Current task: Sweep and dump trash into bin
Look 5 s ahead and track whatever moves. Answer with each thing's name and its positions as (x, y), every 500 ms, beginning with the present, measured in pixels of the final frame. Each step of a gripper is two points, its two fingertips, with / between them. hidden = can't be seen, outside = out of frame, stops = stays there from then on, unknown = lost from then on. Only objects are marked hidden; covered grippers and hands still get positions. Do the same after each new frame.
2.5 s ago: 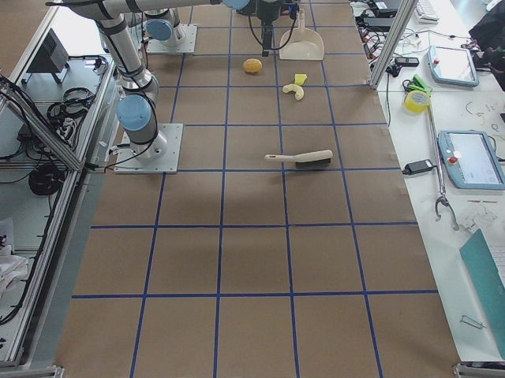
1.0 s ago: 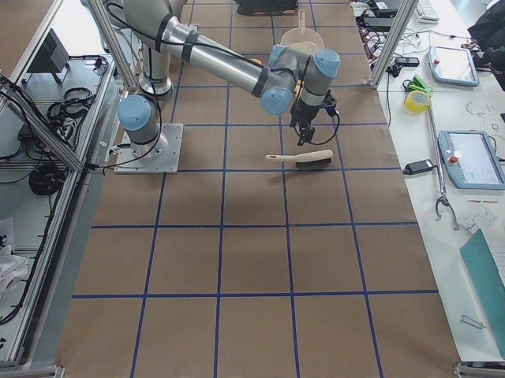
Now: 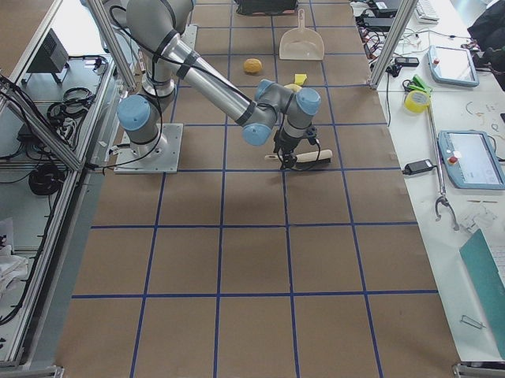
cream hand brush with black bristles: (304, 159) (304, 159) (308, 153) (309, 136) (304, 110) (300, 98) (297, 95) (294, 93) (294, 89) (294, 86) (295, 81)
pale curved peel: (294, 91) (294, 91) hidden hidden (294, 91) (294, 91) (294, 91) (294, 90) (292, 87) (291, 84) (289, 81)
robot's left gripper: outside (287, 2)/(303, 5) (294, 9)/(311, 10) (297, 14)/(313, 14) (295, 18)/(311, 19) (295, 20)/(310, 21) (294, 22)/(309, 22) (296, 23)/(306, 23) stops
robot's right gripper: (275, 153)/(282, 169) (277, 157)/(281, 167) (280, 157)/(282, 162) (290, 134)/(291, 139) (282, 102)/(282, 106) (275, 89)/(274, 92) (273, 86)/(272, 90) (272, 86)/(271, 89) (270, 84)/(270, 87) (272, 79)/(271, 83) (272, 76)/(271, 80)

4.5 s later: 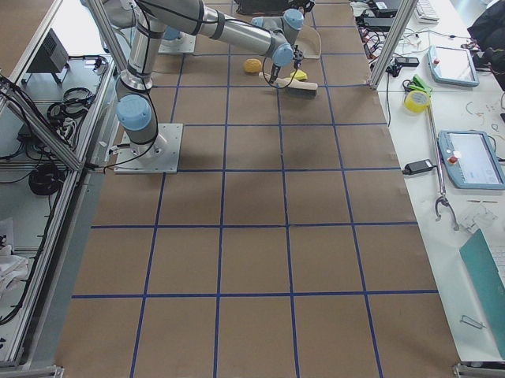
cream hand brush with black bristles: (294, 86) (295, 81) (296, 74) (297, 64) (299, 54) (301, 44) (291, 50) (277, 58) (261, 62) (245, 67) (239, 69)
beige dustpan: (300, 42) (299, 42) (299, 43) (298, 43) (298, 43) (298, 43) (298, 43) (297, 42) (289, 42) (281, 41) (275, 41)
yellow sponge piece: (299, 76) (299, 72) (297, 66) (295, 56) (291, 49) (286, 43) (287, 42) (286, 41) (279, 40) (271, 39) (266, 40)
pale curved peel: (290, 84) (288, 80) (288, 75) (289, 67) (290, 60) (291, 54) (290, 53) (289, 52) (281, 52) (273, 51) (267, 52)
robot's left gripper: (298, 18)/(303, 19) (297, 21)/(302, 21) (297, 21)/(302, 22) (297, 21)/(303, 22) (297, 22)/(302, 22) (297, 22)/(302, 22) (297, 22)/(302, 22) (297, 19)/(302, 19) (290, 21)/(296, 21) (281, 19)/(287, 20) (273, 18)/(279, 18)
robot's right gripper: (272, 79)/(271, 83) (272, 76)/(271, 79) (274, 67)/(273, 71) (276, 58)/(274, 61) (279, 46)/(277, 50) (279, 33)/(278, 37) (271, 34)/(270, 38) (254, 50)/(253, 53) (233, 60)/(231, 63) (220, 60)/(219, 63) (215, 60)/(214, 63)

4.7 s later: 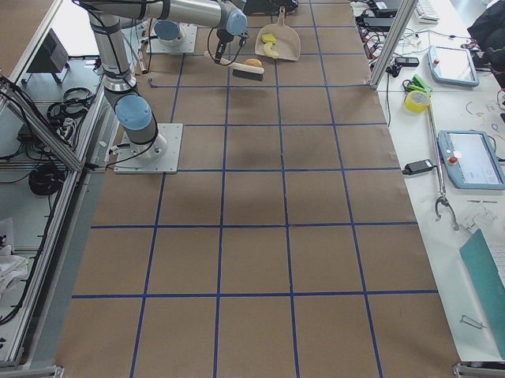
cream hand brush with black bristles: (240, 68) (238, 69) (236, 69) (238, 69) (241, 68) (254, 63) (264, 56) (265, 56) (266, 56) (271, 59) (277, 62)
beige dustpan: (279, 41) (274, 42) (269, 43) stops
round orange bun: (252, 66) (252, 66) (252, 66) (252, 66) (254, 64) (261, 57) (272, 51) stops
yellow sponge piece: (268, 39) (264, 41) (260, 43) (258, 44) (257, 45) (260, 43) (263, 42) (263, 42) (263, 42) hidden hidden
pale curved peel: (270, 51) (265, 53) (261, 54) (259, 55) (259, 56) (266, 53) (275, 48) stops
robot's left gripper: (279, 18)/(284, 18) (272, 18)/(278, 18) (270, 19)/(275, 19) (266, 22)/(272, 22) stops
robot's right gripper: (218, 60)/(216, 63) (215, 60)/(213, 63) (214, 60)/(212, 63) (215, 61)/(213, 64) (221, 61)/(219, 64) (234, 57)/(232, 60) (244, 50)/(242, 53) (246, 47)/(245, 50) (245, 53)/(244, 56) (244, 55)/(244, 58) (250, 57)/(249, 60)

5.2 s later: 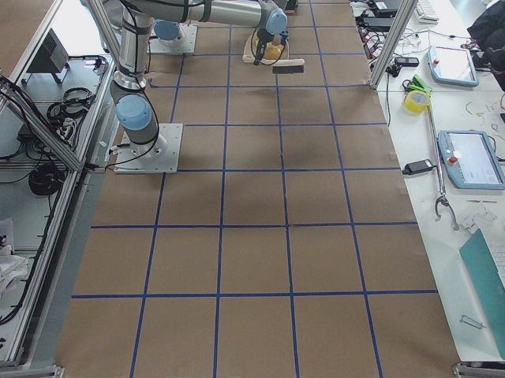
cream hand brush with black bristles: (279, 64) (299, 96) (302, 117) (304, 138) (306, 158) stops
robot's left gripper: (268, 23)/(273, 23) (273, 19)/(279, 19) outside outside outside outside outside outside outside outside outside
robot's right gripper: (256, 62)/(255, 65) (273, 91)/(273, 95) (284, 126)/(285, 131) (285, 150)/(285, 155) (280, 157)/(280, 162) (280, 156)/(281, 165) (281, 152)/(282, 167) (287, 146)/(288, 164) (290, 121)/(293, 139) (279, 70)/(280, 86) (264, 45)/(264, 59)

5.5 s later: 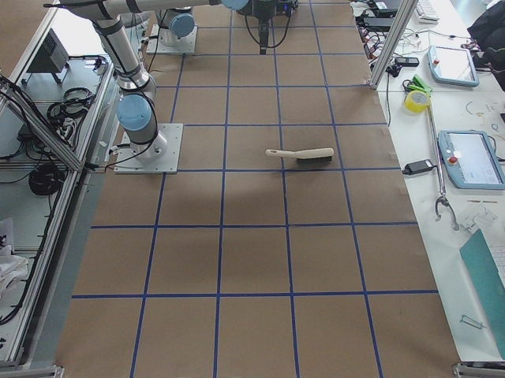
beige dustpan: hidden hidden hidden (296, 25) (299, 35) (301, 42) (303, 44) stops
robot's left gripper: outside outside outside (296, 5)/(302, 5) (298, 16)/(304, 17) (299, 23)/(305, 23) (301, 25)/(307, 25) (300, 26)/(306, 25) (300, 23)/(306, 23) (299, 22)/(307, 22) (302, 13)/(309, 13)

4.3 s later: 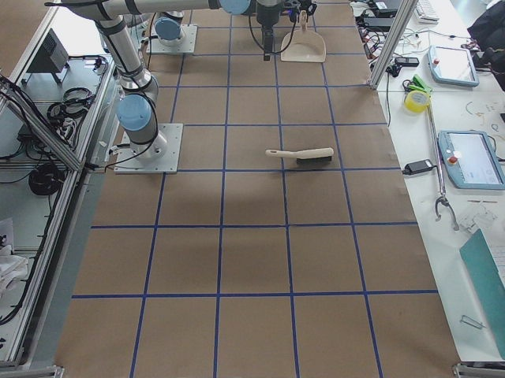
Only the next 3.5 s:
robot's left gripper: (299, 23)/(307, 23) (300, 19)/(308, 18) (303, 4)/(311, 6) outside/(310, 4) outside/(307, 5) (291, 4)/(297, 12) (278, 1)/(278, 11) outside

